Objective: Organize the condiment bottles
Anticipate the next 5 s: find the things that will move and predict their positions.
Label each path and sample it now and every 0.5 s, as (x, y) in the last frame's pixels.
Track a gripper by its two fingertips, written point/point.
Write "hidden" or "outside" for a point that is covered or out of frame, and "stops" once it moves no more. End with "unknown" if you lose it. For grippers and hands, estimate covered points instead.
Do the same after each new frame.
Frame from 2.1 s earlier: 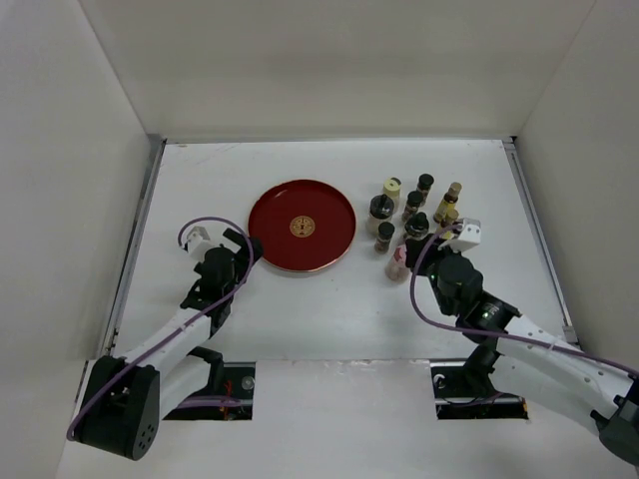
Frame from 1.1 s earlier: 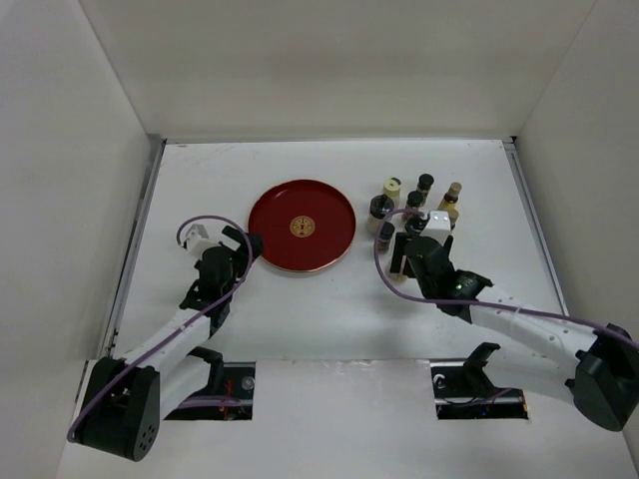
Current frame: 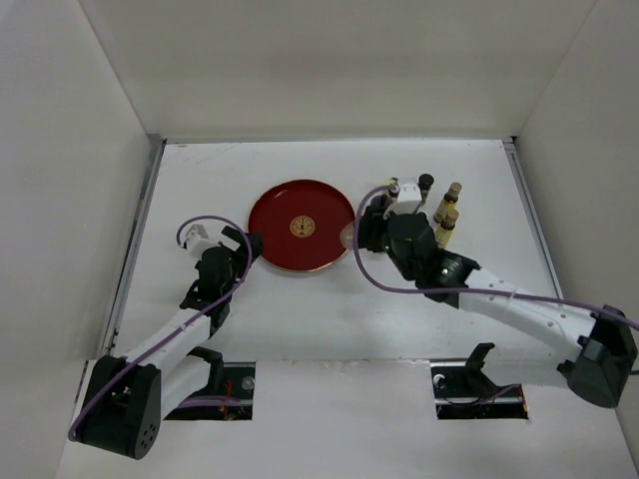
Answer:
pink-capped spice jar: (352, 234) (286, 209) (268, 207) stops
small black-capped spice jar: hidden hidden hidden hidden (383, 237) (383, 237) (383, 237) (339, 199) (292, 190) (281, 196) (280, 196)
robot's right gripper: (354, 222)/(372, 220) (269, 192)/(285, 187) (260, 201)/(281, 194) (295, 193)/(306, 190) (371, 216)/(391, 216) (373, 224)/(395, 223) (379, 226)/(394, 225) (324, 175)/(340, 174) (284, 178)/(298, 176) (276, 186)/(292, 184) (285, 192)/(307, 189)

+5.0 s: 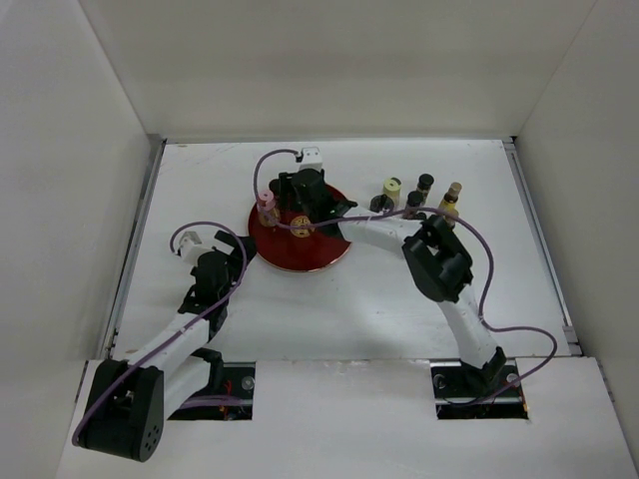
black-lidded jar of white powder: (379, 214) (379, 214) (379, 214) (379, 214) (379, 214) (370, 209) (311, 182) (303, 189) stops
robot's right gripper: (281, 194)/(303, 191) (353, 179)/(364, 179) (371, 200)/(398, 201) (369, 202)/(392, 202) (371, 202)/(394, 202) (364, 198)/(387, 197) (303, 169)/(325, 166) (294, 177)/(319, 175) (369, 158)/(377, 159) (386, 179)/(410, 181) (383, 181)/(401, 182)

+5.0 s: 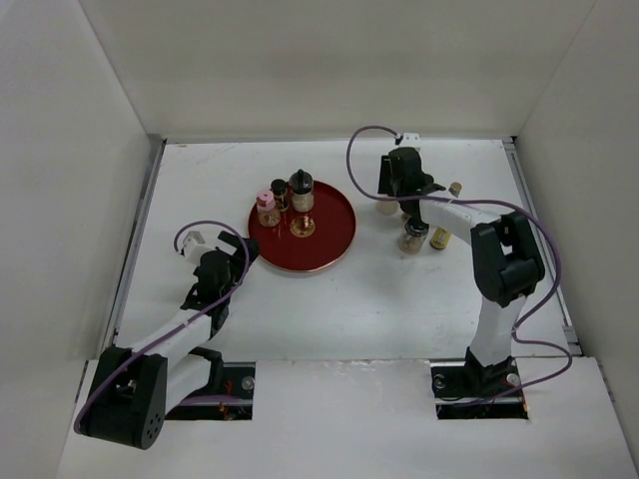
yellow-capped white shaker: (390, 196) (365, 193) (330, 196) stops
black-lidded jar of tan seasoning: (414, 233) (414, 233) (414, 233) (414, 233) (414, 233) (414, 232) (411, 232) (335, 220) (276, 237) stops
robot's left gripper: (236, 262)/(254, 240) (237, 262)/(254, 240) (236, 261)/(254, 239) (236, 261)/(254, 239) (237, 261)/(254, 239) (236, 260)/(254, 238) (237, 262)/(254, 239) (230, 259)/(247, 236) (222, 266)/(236, 240) stops
robot's right gripper: (384, 182)/(399, 182) (346, 171)/(363, 169) (324, 187)/(340, 184) (324, 182)/(348, 179) (414, 190)/(439, 197) (403, 219)/(431, 223) (404, 222)/(427, 225) (313, 209)/(336, 205) (266, 236)/(287, 226) (261, 236)/(287, 225) (354, 196)/(365, 195)

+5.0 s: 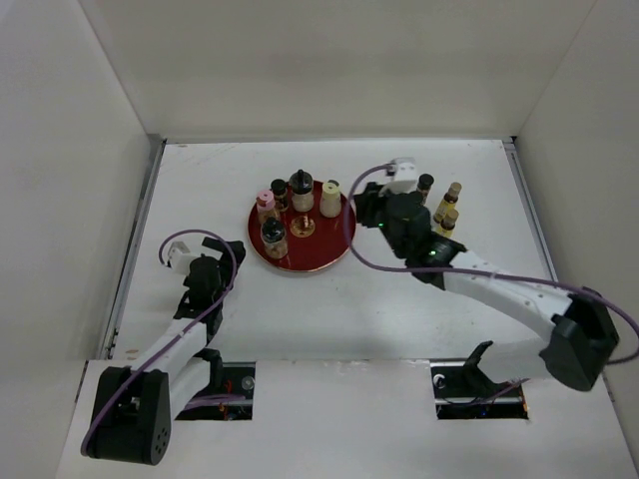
yellow-labelled sauce bottle: (445, 229) hidden (443, 229) (435, 225) (357, 217) (306, 211) (290, 211) stops
robot's right gripper: (354, 196)/(366, 195) (438, 200)/(462, 208) (443, 209)/(459, 214) (443, 209)/(454, 212) (354, 197)/(366, 196) (298, 195)/(308, 193) (286, 195)/(296, 193) (273, 196)/(298, 190) (337, 169)/(344, 169) (406, 189)/(430, 194) (406, 195)/(424, 199)

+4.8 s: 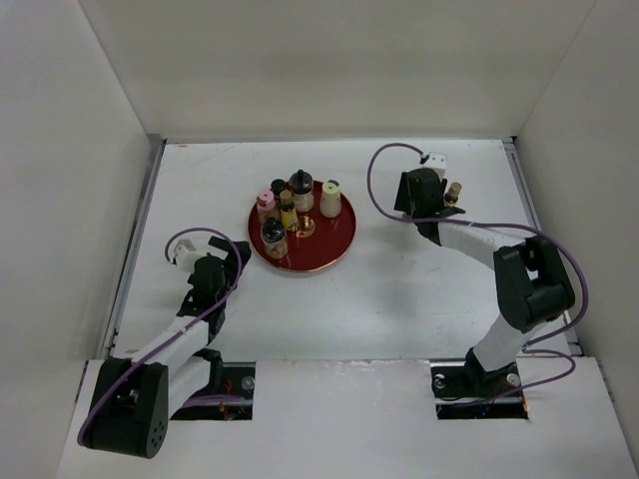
small black-capped spice jar: (412, 207) (394, 203) (348, 206) (313, 213) stops
small black-capped spice jar: hidden (423, 190) (423, 190) (423, 190) (423, 190) hidden hidden hidden hidden (416, 187) (361, 210)
robot's right gripper: (404, 197)/(425, 201) (407, 194)/(422, 197) (332, 198)/(347, 196) (307, 207)/(322, 204) (304, 208)/(326, 203) (381, 163)/(387, 164) (411, 176)/(433, 181) (415, 174)/(437, 179) (419, 174)/(434, 178) (420, 174)/(434, 177) (354, 190)/(369, 190)

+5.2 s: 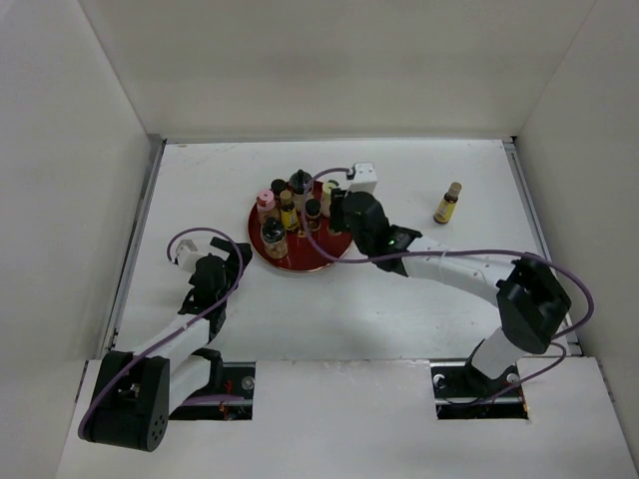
small black-capped spice jar: (336, 221) (305, 245) stops
yellow-labelled sauce bottle: (447, 203) (447, 203) (447, 203) (447, 203) (447, 203) (447, 203) (446, 202) (377, 204) (338, 216) (333, 217) (332, 218)
robot's right gripper: (332, 206)/(348, 204) (296, 235)/(311, 230) (293, 236)/(315, 230) (391, 179)/(396, 180) (438, 180)/(462, 188) (443, 181)/(461, 187) (449, 183)/(459, 187) (375, 183)/(387, 184) (335, 200)/(346, 199) (319, 205)/(338, 202) (324, 197)/(357, 194)

